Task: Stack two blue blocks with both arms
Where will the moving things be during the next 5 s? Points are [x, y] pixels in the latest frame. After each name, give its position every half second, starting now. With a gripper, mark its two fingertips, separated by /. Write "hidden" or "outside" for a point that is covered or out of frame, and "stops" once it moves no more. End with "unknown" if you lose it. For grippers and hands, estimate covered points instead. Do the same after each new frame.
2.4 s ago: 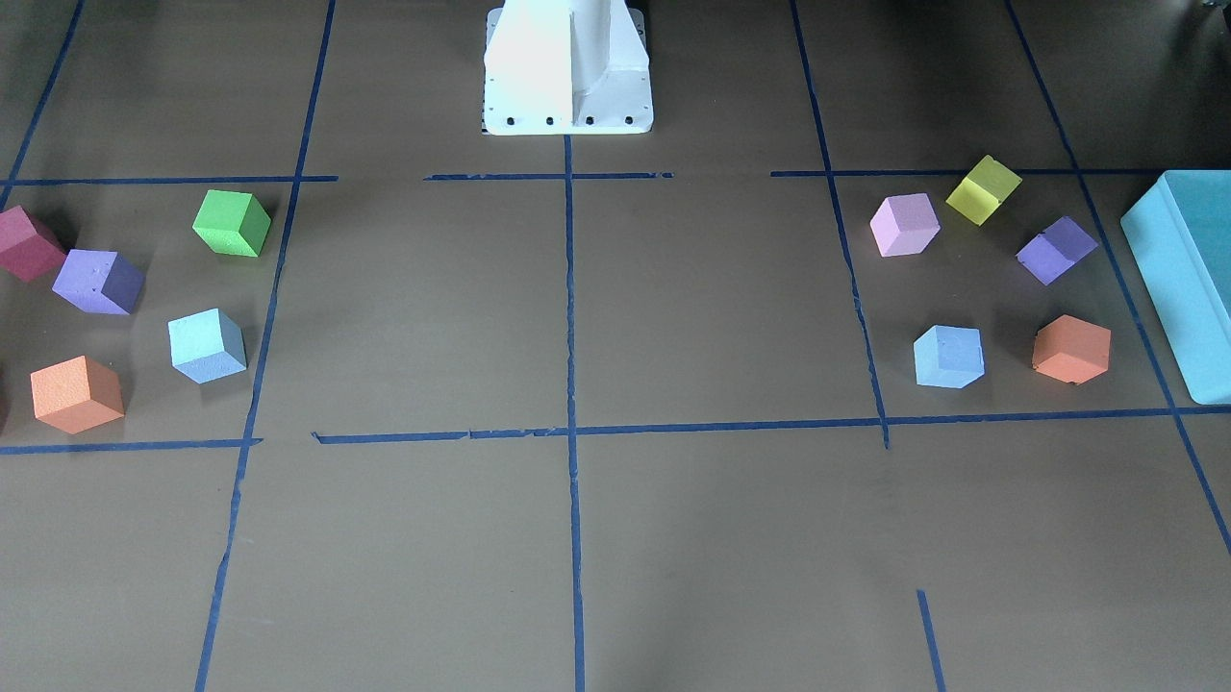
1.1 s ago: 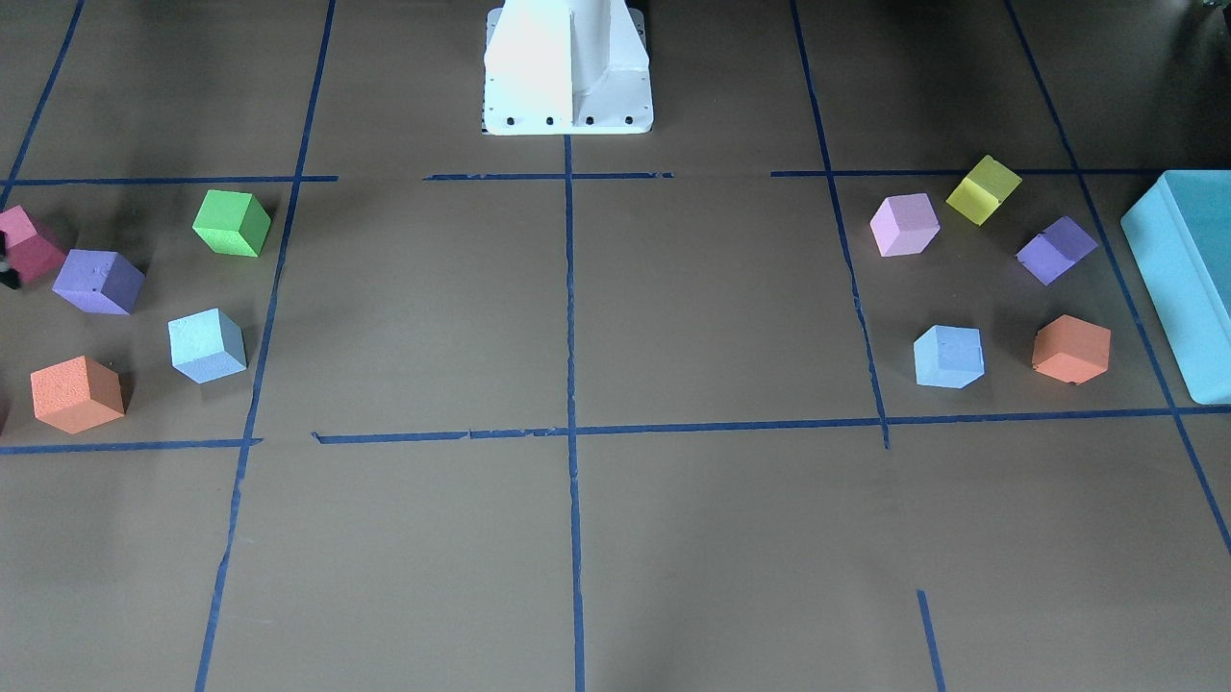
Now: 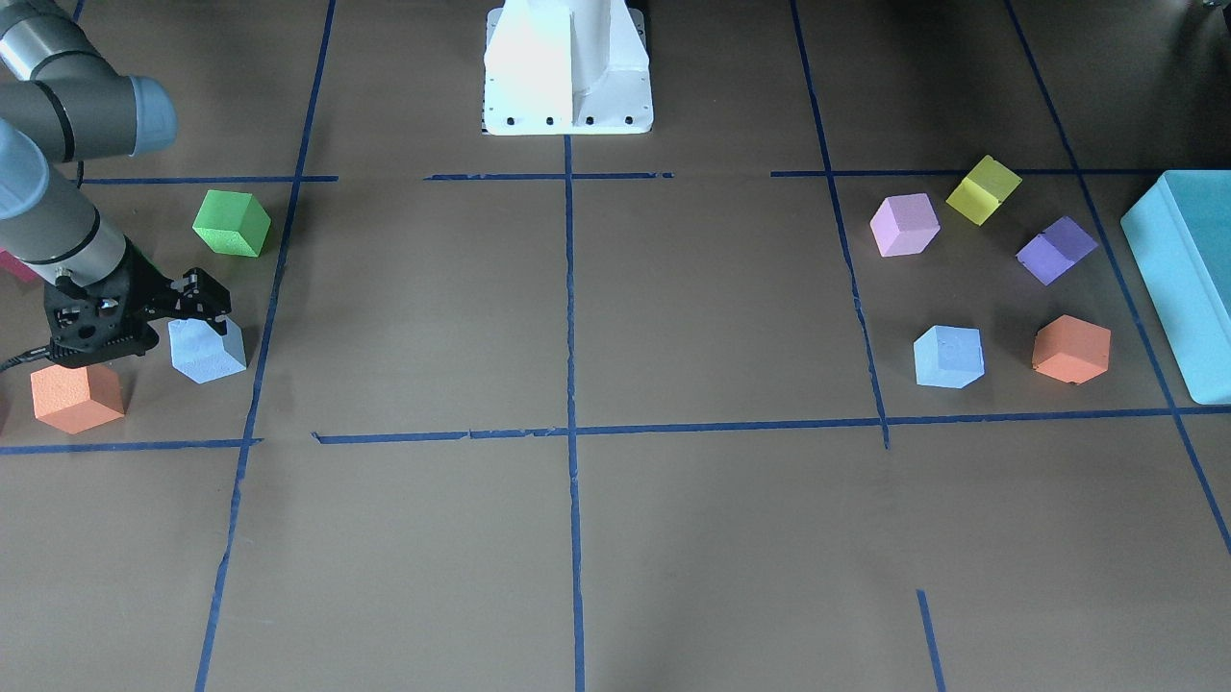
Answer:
light blue block: [208, 344] [230, 349] [253, 354] [275, 359] [396, 359] [527, 358] [571, 358] stops
robot's left gripper: outside outside outside outside outside outside outside outside outside outside outside/[1204, 232]
robot's right gripper: [222, 331]/[146, 350] [237, 339]/[165, 360] [241, 340]/[183, 358] [289, 354]/[247, 365] [472, 364]/[429, 366] [585, 365]/[544, 363] [599, 359]/[547, 356] [614, 356]/[542, 355] [486, 367]/[401, 375] [152, 358]/[54, 388] outside

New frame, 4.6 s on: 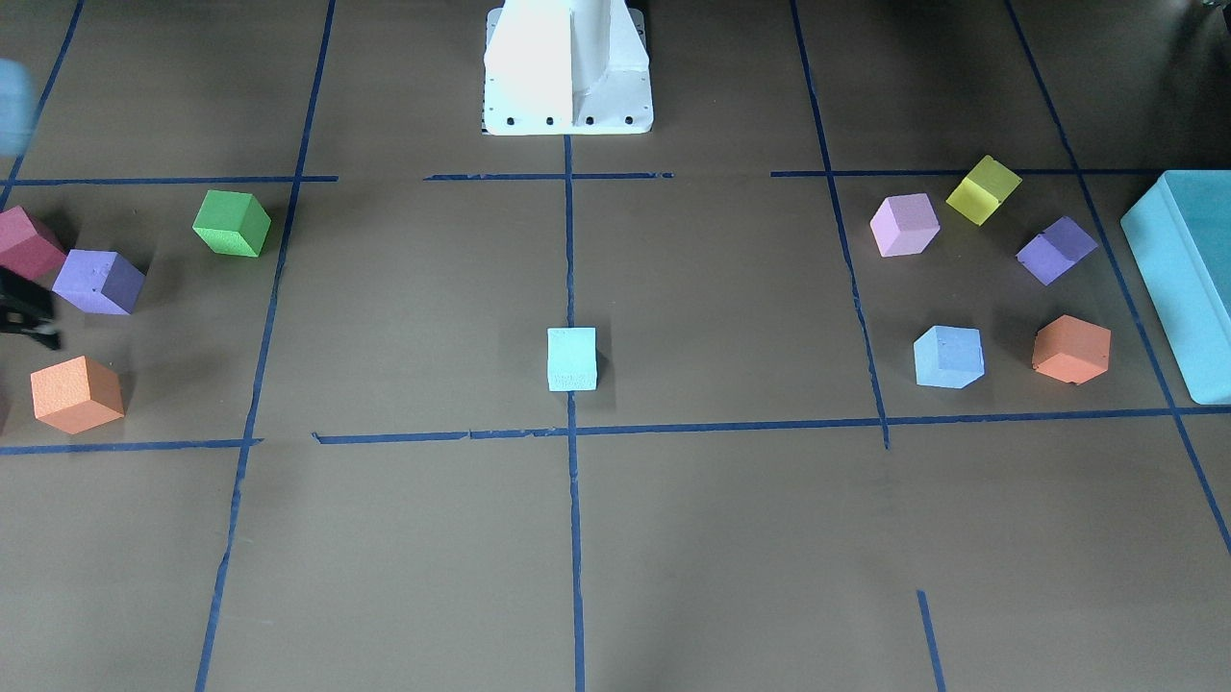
light blue block: [948, 356] [948, 356] [948, 356] [948, 356] [948, 356] [943, 358] [928, 360] [818, 361] [708, 356] [598, 342] [568, 341]
robot's left gripper: outside outside/[1175, 237] [1128, 275]/[1060, 260] [1009, 328]/[942, 319] [988, 354]/[923, 345] [968, 352]/[907, 343] [943, 355]/[905, 349] [882, 363]/[843, 358] [688, 342]/[647, 340] [587, 327]/[546, 325] [585, 333]/[545, 332]
robot's right gripper: [56, 343]/outside outside outside stops

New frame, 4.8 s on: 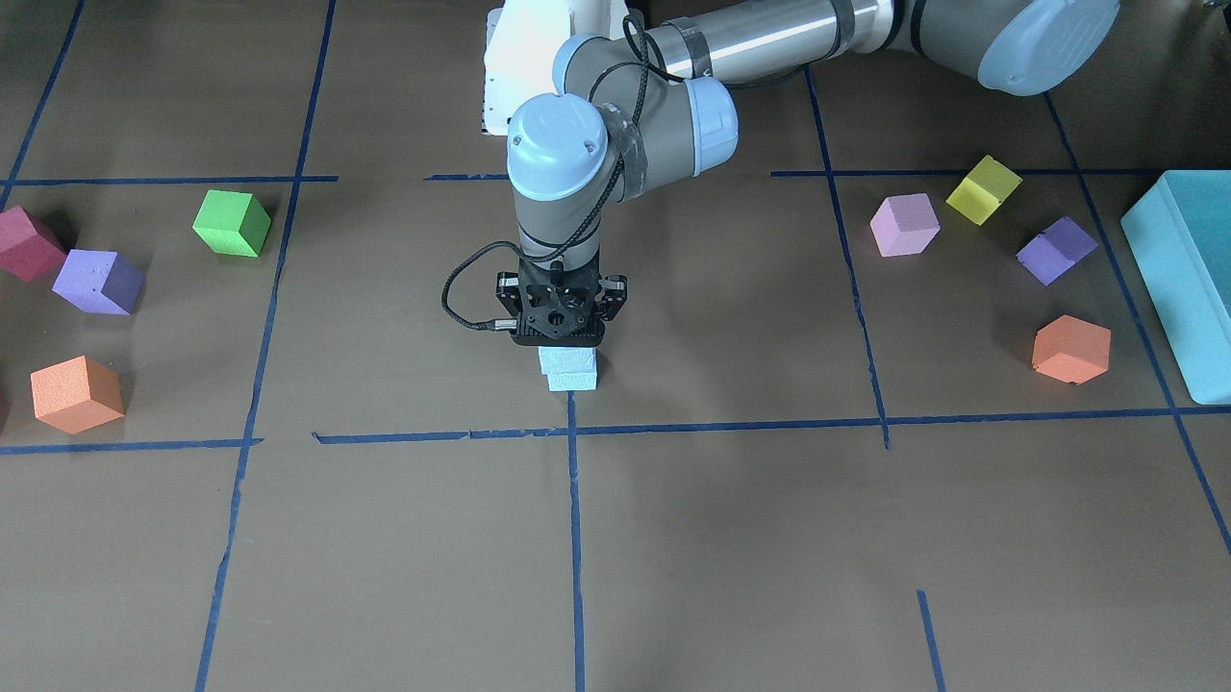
robot's left gripper: [582, 331]/[542, 329] [590, 336]/[548, 334] [604, 333]/[533, 329] [649, 326]/[571, 322] [884, 332]/[803, 314] [1227, 289]/[1142, 261] outside/[1229, 203] stops

